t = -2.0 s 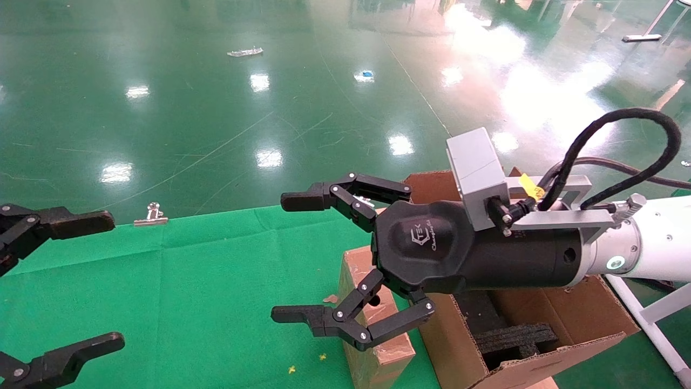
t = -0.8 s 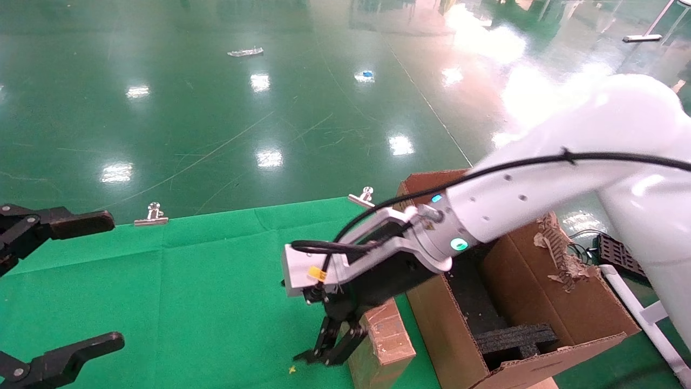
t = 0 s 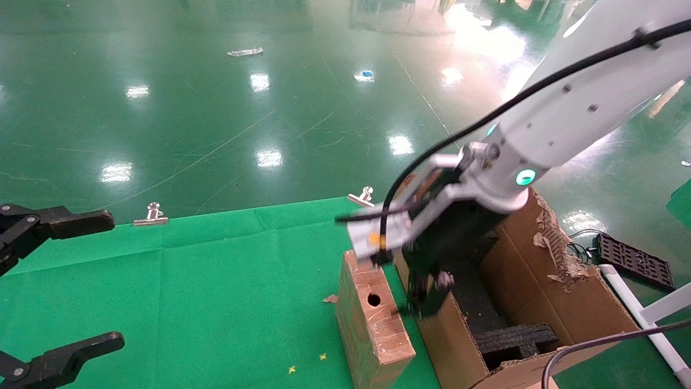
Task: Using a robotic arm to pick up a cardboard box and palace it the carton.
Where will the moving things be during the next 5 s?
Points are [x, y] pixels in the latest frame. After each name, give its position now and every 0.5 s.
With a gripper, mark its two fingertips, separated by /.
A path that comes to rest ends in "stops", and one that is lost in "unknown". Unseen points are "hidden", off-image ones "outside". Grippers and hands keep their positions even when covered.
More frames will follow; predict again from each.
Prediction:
small cardboard box: [373, 322] [373, 322] [373, 322] [373, 322] [373, 322] [378, 321] [386, 288] [419, 165] [497, 204] [541, 241] [535, 266]
robot's left gripper: outside/[25, 273] outside/[25, 273] outside/[25, 273] outside/[25, 273] outside/[25, 273] [36, 387]/[31, 277] [52, 359]/[48, 291] [60, 332]/[58, 310] [60, 323]/[60, 317] [60, 330]/[58, 311] [54, 355]/[50, 293]
robot's right gripper: [385, 314]/[366, 261] [393, 337]/[374, 283] [375, 318]/[392, 274] [357, 328]/[386, 295] [360, 335]/[387, 301] [367, 338]/[390, 308] [375, 306]/[387, 292] [444, 157]/[451, 152] [539, 182]/[547, 180] [542, 237]/[550, 235] [540, 263]/[548, 261]

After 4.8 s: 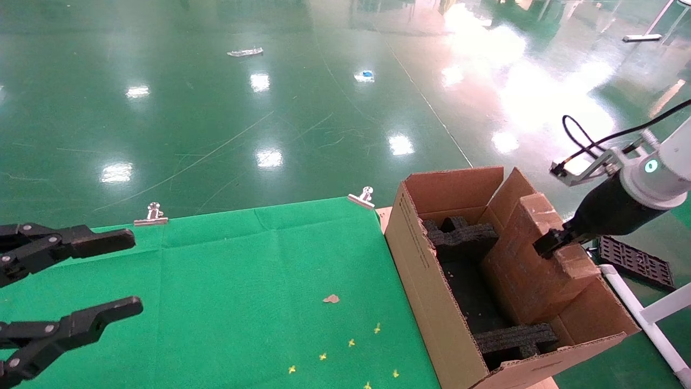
small cardboard box: [538, 261] [531, 273] [517, 283] [516, 283] [510, 286] [504, 289] [498, 292] stops
robot's left gripper: [58, 343]/[55, 301] [44, 375]/[39, 282] outside/[26, 274] stops
robot's right gripper: [541, 254]/[549, 252] [530, 276]/[537, 274] [509, 286]/[514, 284] [512, 289]/[517, 287] [513, 286]/[525, 281] [508, 268]/[531, 258] [498, 162]/[531, 147] [470, 122]/[501, 103] [391, 156]/[414, 134] [332, 195]/[350, 161] [297, 243]/[309, 189]

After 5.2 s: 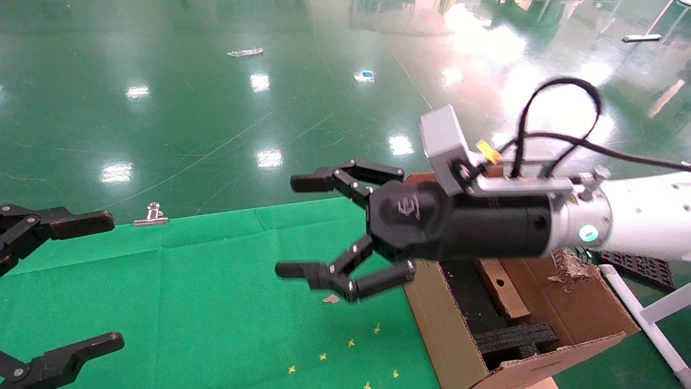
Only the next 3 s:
robot's right gripper: [290, 270]/[299, 203] [288, 327]/[290, 234] [288, 319]/[291, 230] stops

